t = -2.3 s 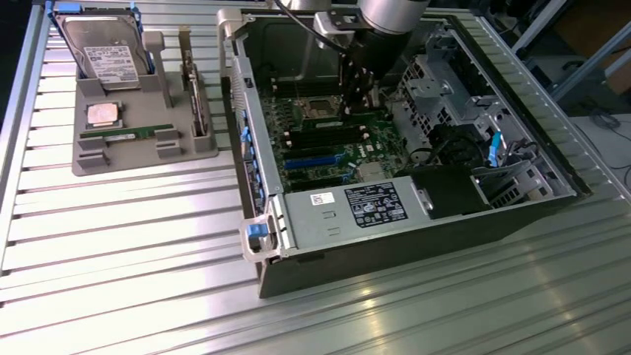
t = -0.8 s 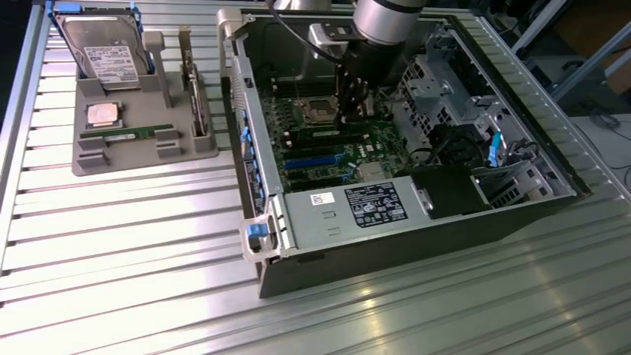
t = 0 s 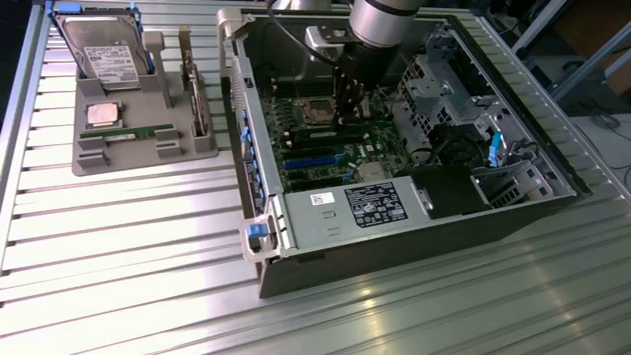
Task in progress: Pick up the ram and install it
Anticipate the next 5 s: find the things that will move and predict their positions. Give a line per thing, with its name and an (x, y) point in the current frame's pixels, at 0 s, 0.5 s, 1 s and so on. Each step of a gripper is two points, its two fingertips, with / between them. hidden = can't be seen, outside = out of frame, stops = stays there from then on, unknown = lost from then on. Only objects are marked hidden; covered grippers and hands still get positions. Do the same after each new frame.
black robot gripper: (335, 130)/(334, 126) (334, 130)/(333, 126) (334, 131)/(333, 127) (333, 132)/(332, 128) (334, 131)/(333, 126) (335, 129)/(333, 124) (336, 127)/(334, 121) (339, 126)/(337, 119) (351, 126)/(349, 119) (369, 124)/(367, 118) (381, 122)/(379, 116)

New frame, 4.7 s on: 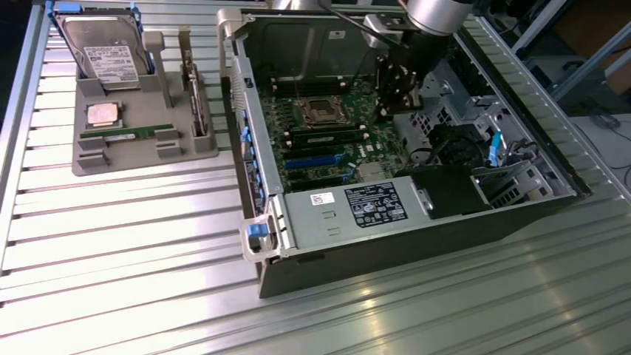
black robot gripper: (376, 123)/(374, 117) (384, 121)/(382, 115) (389, 119)/(387, 115) (389, 120)/(387, 115) (389, 120)/(387, 116) (385, 122)/(384, 118) (375, 125)/(374, 121) (369, 129)/(368, 125) (367, 132)/(366, 128) (365, 132)/(364, 128) (345, 132)/(344, 128)

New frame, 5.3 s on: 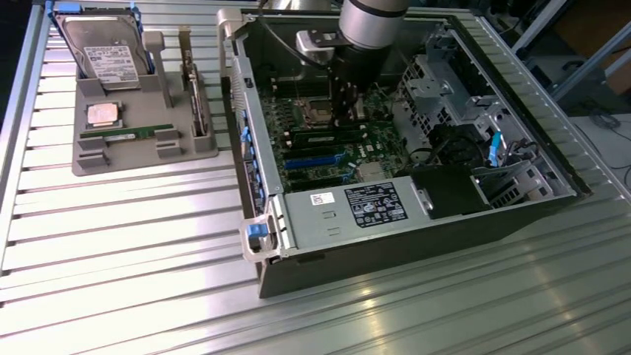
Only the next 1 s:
black robot gripper: (333, 131)/(332, 127) (320, 134)/(319, 130) (306, 136)/(305, 132)

